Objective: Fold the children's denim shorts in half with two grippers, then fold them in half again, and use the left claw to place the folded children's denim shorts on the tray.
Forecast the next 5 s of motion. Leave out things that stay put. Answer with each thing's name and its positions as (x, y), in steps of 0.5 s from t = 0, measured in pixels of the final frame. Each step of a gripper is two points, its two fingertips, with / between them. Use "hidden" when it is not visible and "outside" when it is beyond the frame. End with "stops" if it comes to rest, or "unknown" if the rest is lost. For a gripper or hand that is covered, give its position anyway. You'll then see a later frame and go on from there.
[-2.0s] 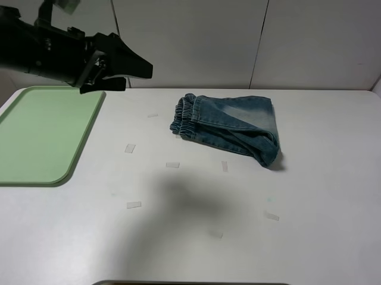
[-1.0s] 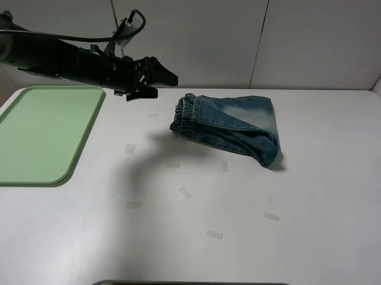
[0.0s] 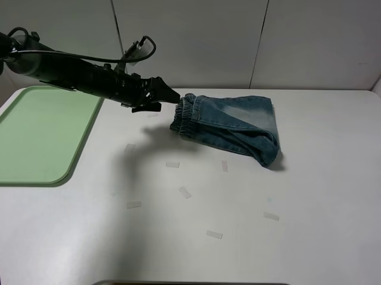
folded blue denim shorts: (230, 124) (230, 124) (230, 124) (230, 124) (230, 124) (232, 124) (234, 126) (219, 127) (167, 131) (112, 127) (75, 124)
black robot gripper: (180, 99)/(161, 107) (180, 96)/(158, 104) (185, 101)/(163, 112) (193, 103)/(171, 114) (203, 105)/(180, 115) (207, 110)/(189, 119) (202, 115)/(196, 120) (188, 110)/(184, 116) (139, 110)/(135, 114) (89, 109)/(85, 112) (54, 107)/(49, 111)

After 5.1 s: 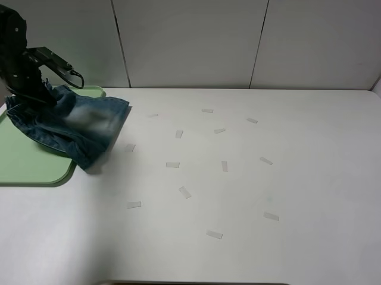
folded blue denim shorts: (69, 123) (51, 122) (46, 124) (45, 124) (44, 126) stops
black robot gripper: (49, 107)/(43, 110) (27, 108)/(22, 112) (18, 113)/(11, 117) (18, 109)/(9, 113) (21, 91)/(9, 89) (24, 74)/(9, 65) (33, 40)/(8, 36) outside outside outside outside

